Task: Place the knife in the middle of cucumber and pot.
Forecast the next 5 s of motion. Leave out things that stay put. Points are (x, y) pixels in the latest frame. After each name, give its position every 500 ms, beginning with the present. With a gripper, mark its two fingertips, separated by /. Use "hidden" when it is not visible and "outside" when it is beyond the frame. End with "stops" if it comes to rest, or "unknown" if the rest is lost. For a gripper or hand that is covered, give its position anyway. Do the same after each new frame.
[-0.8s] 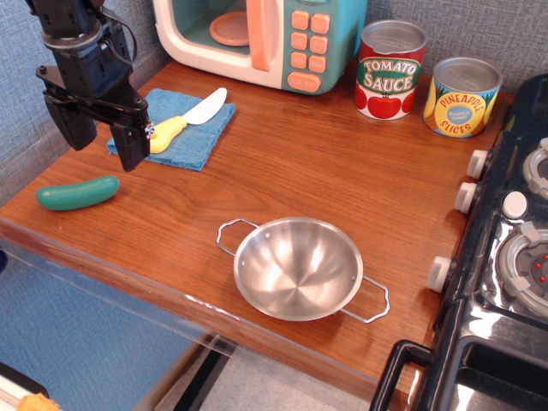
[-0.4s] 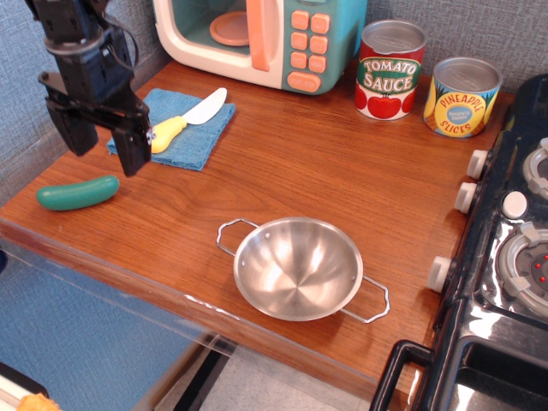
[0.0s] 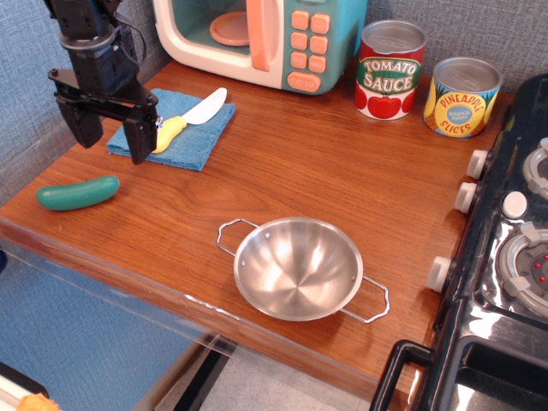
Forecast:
yellow-handled toy knife: (184, 121) (184, 121) (184, 121) (185, 121) (185, 121) (187, 121) (180, 85) (171, 115) (183, 196) (194, 220) (191, 211)
black robot gripper: (90, 145)/(140, 161) (104, 132)/(154, 146) (117, 134)/(162, 148) (130, 137)/(171, 149) (143, 140)/(179, 151) (147, 141)/(177, 150) (136, 114)/(166, 122) (120, 150)/(150, 159) (124, 227)/(155, 241) (136, 249)/(166, 265) (136, 241)/(166, 256)

